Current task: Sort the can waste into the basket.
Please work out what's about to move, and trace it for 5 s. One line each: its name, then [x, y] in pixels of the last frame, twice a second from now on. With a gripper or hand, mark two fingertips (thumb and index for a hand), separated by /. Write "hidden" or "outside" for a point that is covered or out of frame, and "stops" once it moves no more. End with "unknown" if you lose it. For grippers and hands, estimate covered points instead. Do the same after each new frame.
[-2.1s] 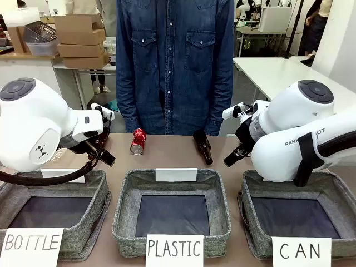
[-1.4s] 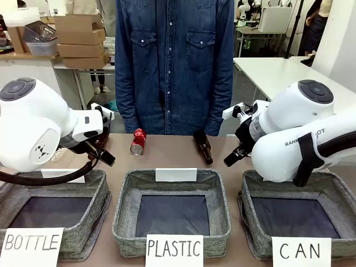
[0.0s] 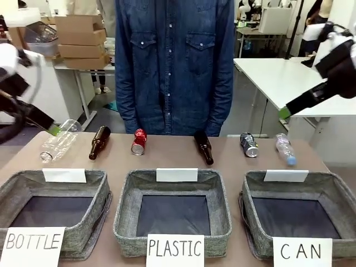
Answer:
large clear plastic bottle: [60, 141] [60, 141] [60, 141] [60, 141] [60, 141] [60, 139] [86, 119] [145, 75] [172, 96] [177, 162] [170, 211]
hand on the left: outside outside outside [141, 127]/[135, 135] [109, 129]/[93, 132] [78, 130]/[52, 129] [96, 114]/[83, 116] [137, 71]/[155, 82] [160, 85]/[177, 101] [171, 138]/[167, 155] [167, 163]/[179, 190]
robot's left gripper: [54, 132]/[32, 122] [60, 139]/[51, 136] outside/[11, 134] outside/[12, 119] outside/[14, 121] [19, 90]/[37, 121] outside outside outside outside outside
robot's right gripper: [303, 104]/[279, 114] [289, 126]/[272, 128] [346, 116]/[355, 85] [349, 112]/outside [355, 113]/outside stops

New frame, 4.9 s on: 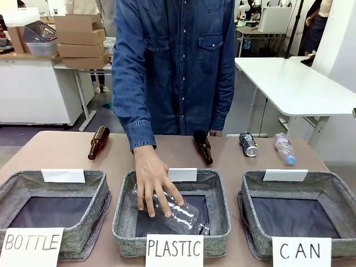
crushed red can: hidden [138, 142] [138, 142] [138, 142] [138, 142] [138, 142] [138, 142] [138, 142] [130, 140] [91, 118] [57, 102]
brown glass bottle: [203, 146] [203, 146] [203, 146] [203, 146] [203, 146] [203, 146] [200, 137] [185, 89] [180, 64] [178, 56] [168, 45]
hand on the left: [168, 171]/[182, 204] [162, 128]/[166, 136] [144, 131]/[138, 139] outside outside outside outside outside [150, 130]/[146, 133] [168, 65]/[173, 76] [162, 42]/[175, 54]
hand on the right: [211, 135]/[214, 142] [210, 136]/[214, 143] [205, 137]/[209, 144] [195, 136]/[200, 142] [197, 133]/[201, 139] [204, 131]/[210, 135] [192, 135]/[205, 140] [187, 80]/[175, 91] [188, 59]/[168, 64] [189, 54]/[168, 58] [193, 85]/[184, 92]
robot's left gripper: outside outside/[6, 117] [54, 95]/[56, 121] [137, 124]/[120, 134] [155, 135]/[136, 138] [151, 140]/[132, 141] [144, 145]/[142, 145] [146, 145]/[137, 145] [139, 143]/[130, 143] [105, 113]/[98, 117] [10, 92]/[13, 103]

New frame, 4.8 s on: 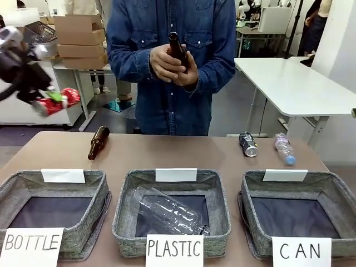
brown glass bottle: [99, 142] [99, 142] [99, 142] [99, 142] [99, 142] [99, 142] [99, 142] [99, 142] [99, 142] [106, 140] [127, 114]
crushed red can: [57, 102] hidden hidden hidden hidden hidden [71, 85] [204, 144] [245, 156] [276, 167] [304, 191]
brown glass bottle: [177, 53] [155, 33] [115, 101] [76, 169] [52, 209] stops
hand on the left: [172, 47]/[181, 62] [148, 35]/[165, 42] [117, 98]/[115, 109] [86, 161]/[65, 175] [80, 187]/[52, 201] [109, 158]/[95, 168] [133, 135]/[129, 141] [133, 134]/[129, 141] [126, 126]/[118, 131] [122, 130]/[107, 135] [132, 110]/[128, 113]
hand on the right: [188, 52]/[169, 60] [201, 135]/[206, 139] [204, 135]/[208, 138] [206, 134]/[209, 138] [205, 134]/[209, 138] [200, 134]/[204, 138] [196, 135]/[201, 139] outside outside outside outside
robot's left gripper: [57, 100]/[54, 108] outside outside outside outside outside [61, 75]/[74, 81] [204, 149]/[203, 136] [231, 165]/[230, 150] [275, 178]/[271, 162] [302, 195]/[298, 180]
robot's right gripper: [355, 113]/outside [355, 113]/outside [355, 112]/outside [355, 112]/outside [355, 112]/outside outside outside outside stops

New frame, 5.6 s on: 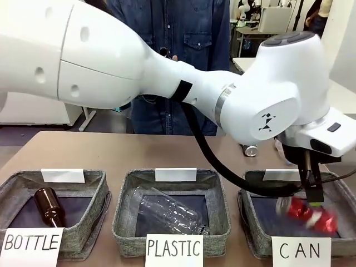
brown glass bottle: [160, 65] hidden [68, 166] [76, 205] stops
crushed red can: [306, 214] [281, 202] stops
small plastic bottle with blue cap: [285, 149] [285, 149] [285, 149] [285, 149] [285, 149] [285, 149] [285, 149] [285, 149] [285, 149] [285, 149] [256, 128]
hand on the left: [151, 60]/[176, 57] [146, 81]/[157, 91] [85, 164]/[57, 172] [87, 200]/[74, 216] [121, 152]/[115, 162] [141, 124]/[139, 130] outside outside [140, 135]/[135, 142] stops
hand on the right: outside outside outside [206, 133]/[209, 138] [201, 135]/[204, 140] [197, 136]/[201, 142] outside [193, 136]/[197, 141] [198, 133]/[201, 136] [257, 133]/[269, 134] [248, 115]/[253, 117]
robot's left gripper: [317, 204]/[313, 184] [317, 203]/[312, 172] [316, 202]/[309, 171] [316, 203]/[309, 172] [313, 201]/[305, 171] [250, 180]/[240, 157] [147, 163]/[139, 159] [72, 82]/[85, 104] [57, 76]/[73, 99] [60, 77]/[76, 100] [60, 77]/[75, 100]
robot's right gripper: outside outside outside outside outside outside [323, 137]/[334, 106] [259, 136]/[271, 100] [244, 132]/[242, 101] [244, 135]/[245, 103] [247, 140]/[241, 113]

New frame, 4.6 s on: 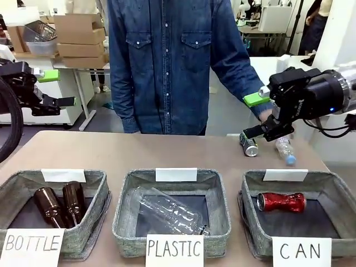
black and silver can: [249, 145] [249, 145] [249, 145] [249, 145] [249, 145] [249, 145] [249, 145] [249, 145] [249, 145] [249, 145] [260, 141]
small plastic bottle with blue cap: [285, 149] [249, 123] [212, 98] [176, 72] [174, 69] [172, 66] [178, 101] [186, 145] [192, 187] [193, 204] [192, 204]
hand on the left: [141, 133]/[136, 142] [141, 134]/[136, 142] [141, 134]/[136, 142] [141, 134]/[136, 142] [152, 98]/[152, 112] [162, 62]/[169, 82] [176, 94]/[177, 114] [191, 142]/[183, 163] [199, 177]/[190, 196] [177, 146]/[174, 158] [150, 123]/[149, 130]
hand on the right: [271, 133]/[286, 133] [242, 111]/[244, 113] [214, 88]/[203, 92] [185, 66]/[161, 71] [183, 63]/[164, 73] [181, 60]/[166, 75] [193, 93]/[187, 103] [209, 134]/[212, 139] [207, 134]/[211, 137] [205, 135]/[209, 140] [201, 136]/[205, 141]
robot's right gripper: [244, 135]/[245, 103] [250, 138]/[239, 116] [289, 124]/[263, 113] [285, 124]/[262, 113] [288, 123]/[264, 116] [261, 138]/[240, 135] [262, 143]/[242, 141] [263, 147]/[243, 145] [252, 149]/[248, 148] [251, 149]/[248, 149] [255, 148]/[246, 146]

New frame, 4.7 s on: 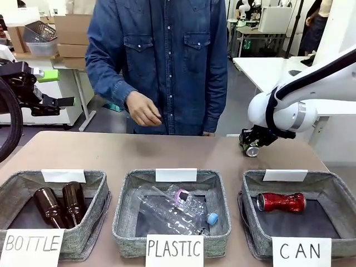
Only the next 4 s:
black and silver can: [249, 145] [267, 139] [283, 142] [297, 155] [300, 188] [292, 218] [290, 221] stops
hand on the left: [161, 116]/[161, 123] [143, 127]/[141, 134] [135, 134]/[131, 141] [140, 134]/[136, 141] [145, 134]/[140, 142] stops
robot's right gripper: [254, 150]/[245, 148] [258, 141]/[248, 139] [303, 152]/[291, 148] [317, 170]/[306, 168] [318, 172]/[303, 170] [324, 171]/[300, 167] [306, 160]/[290, 146] [294, 126]/[299, 92] [295, 135]/[294, 105]

